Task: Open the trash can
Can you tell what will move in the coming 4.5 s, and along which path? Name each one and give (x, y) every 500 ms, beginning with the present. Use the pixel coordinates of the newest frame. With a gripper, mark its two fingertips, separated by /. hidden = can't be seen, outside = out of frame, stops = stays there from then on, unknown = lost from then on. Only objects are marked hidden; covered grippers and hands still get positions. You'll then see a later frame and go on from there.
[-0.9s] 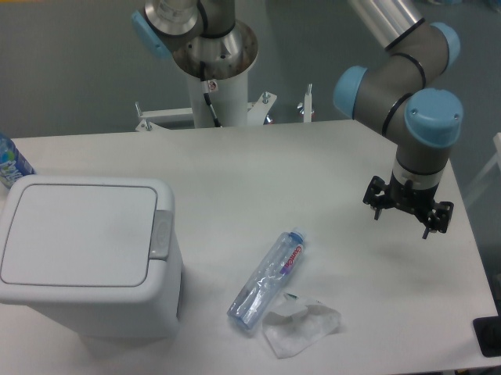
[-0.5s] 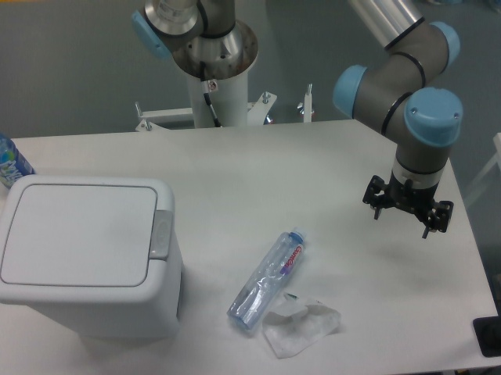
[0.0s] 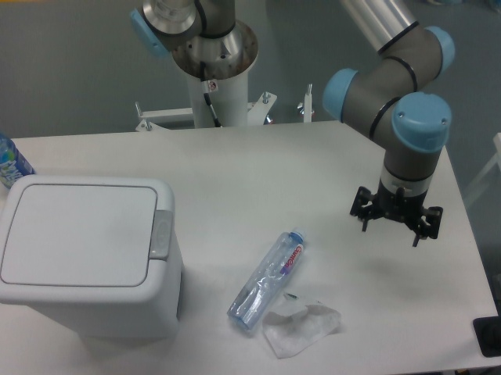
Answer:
white trash can lid: (79, 234) (79, 234) (79, 234) (79, 234) (79, 234) (79, 234) (25, 226) (12, 214) stops
gripper: (414, 243)/(367, 229) (383, 268)/(331, 260) (337, 269)/(278, 259) (252, 268)/(190, 251) (230, 254)/(170, 236) (222, 256)/(164, 239) (223, 257)/(166, 241) (224, 258)/(166, 243) (301, 255)/(239, 245) (382, 271)/(327, 266)

